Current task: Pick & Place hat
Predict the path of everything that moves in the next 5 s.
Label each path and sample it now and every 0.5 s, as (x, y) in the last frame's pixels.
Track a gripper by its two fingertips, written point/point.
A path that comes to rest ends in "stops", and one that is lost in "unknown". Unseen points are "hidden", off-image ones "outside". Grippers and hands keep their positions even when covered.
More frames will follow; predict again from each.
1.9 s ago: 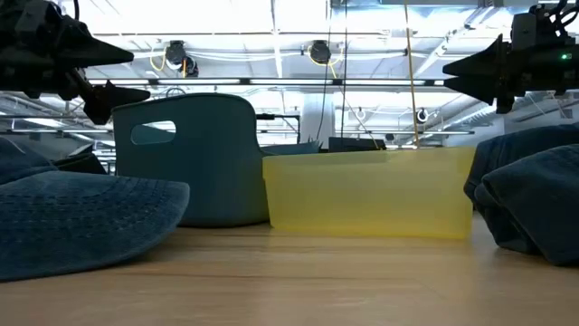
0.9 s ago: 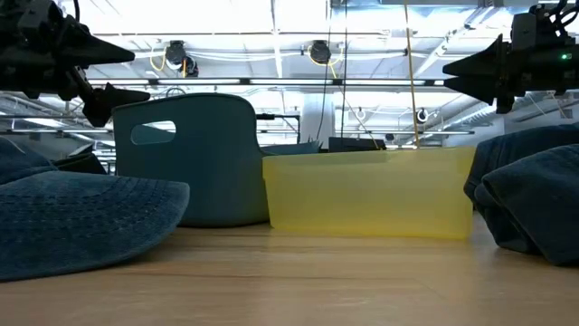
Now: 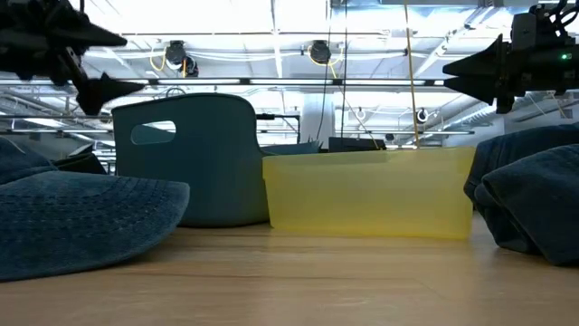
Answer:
robot's left gripper: (146, 85)/(129, 42) (148, 52)/(153, 20) (158, 23)/(176, 6) outside (164, 11)/(190, 3) (168, 55)/(193, 50) (155, 76)/(182, 74) (137, 104)/(165, 103) (131, 130)/(160, 131) (130, 142)/(159, 143) (129, 153)/(155, 155)

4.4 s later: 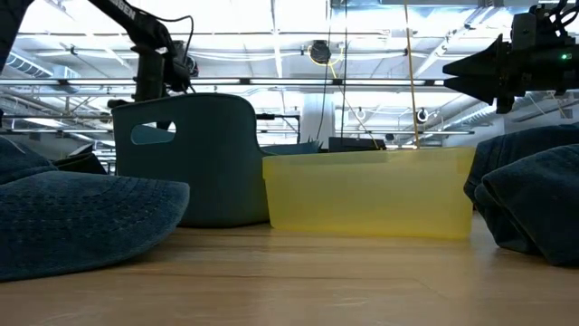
dark baseball cap: hidden hidden hidden hidden hidden hidden hidden (165, 118) (164, 105) (157, 76) (148, 53)
robot's left gripper: (131, 140)/(160, 140) (131, 150)/(158, 152) (128, 174)/(154, 179) (132, 180)/(152, 187) (139, 182)/(144, 184) (140, 183)/(141, 183) (141, 168)/(142, 168) (144, 139)/(145, 139) (144, 100)/(145, 100) (142, 68)/(143, 68) (128, 49)/(129, 49)

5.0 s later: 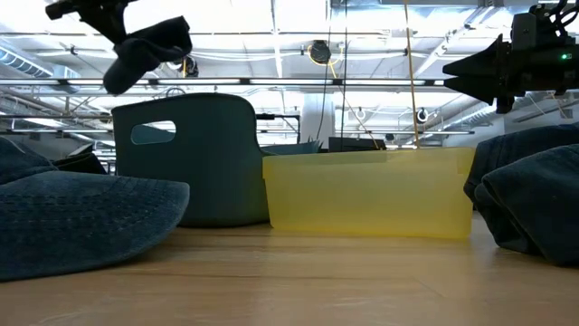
dark baseball cap: (148, 53) (138, 40) (138, 27) (147, 15) (176, 4) (216, 0) (256, 0) (289, 0) (318, 3) (327, 7) (329, 10)
robot's left gripper: (128, 49)/(129, 49) (118, 42)/(119, 41) (112, 36)/(113, 35) (127, 13)/(128, 12) outside outside outside (266, 5)/(267, 4) (293, 16)/(294, 15) (301, 20)/(302, 19) (302, 21)/(303, 21)
robot's right gripper: (440, 82)/(442, 92) (440, 82)/(442, 92) (440, 82)/(442, 92) (440, 82)/(442, 92) (440, 82)/(442, 92) (440, 82)/(442, 92) (440, 82)/(442, 92) (440, 82)/(442, 93) (440, 81)/(442, 92) (453, 27)/(446, 47) outside

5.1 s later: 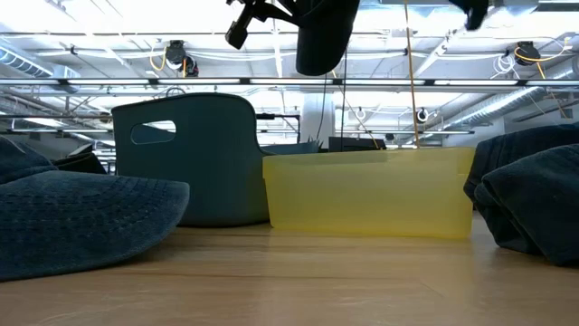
dark baseball cap: (329, 11) (331, 11) (331, 11) (331, 11) (331, 12) (333, 11) (334, 10) (355, 8) (394, 4) (393, 0) (387, 0)
robot's left gripper: (303, 21)/(303, 21) (304, 21)/(305, 20) (304, 21)/(304, 21) (304, 21)/(304, 21) (304, 24)/(304, 23) (304, 24)/(304, 23) (303, 25)/(303, 25) (314, 16)/(320, 2) outside outside outside

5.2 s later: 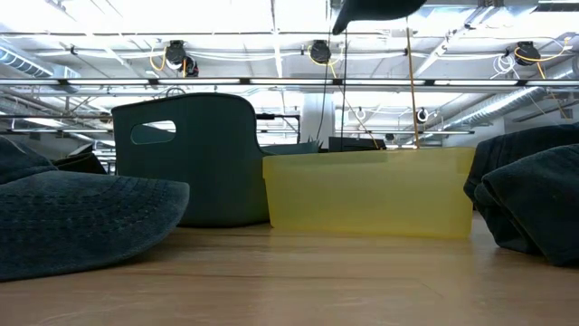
dark baseball cap: (385, 0) (375, 18) (367, 77) (375, 118) (384, 176) (384, 188) (384, 192) stops
robot's right gripper: outside outside outside (377, 40)/(376, 40) (379, 131)/(379, 131) (375, 158)/(375, 158) (379, 178)/(374, 175) (381, 129)/(370, 131) (380, 99)/(372, 109) (367, 73)/(361, 88) outside/(358, 24)

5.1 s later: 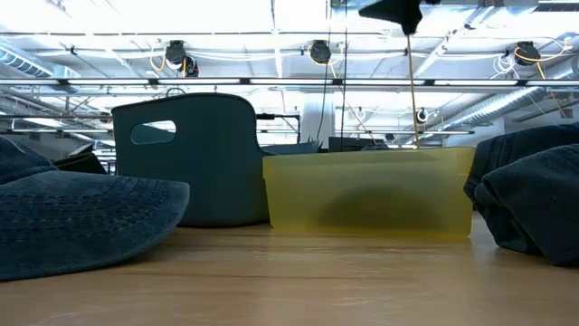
robot's right gripper: outside/(357, 14) outside outside outside outside outside outside outside outside outside outside

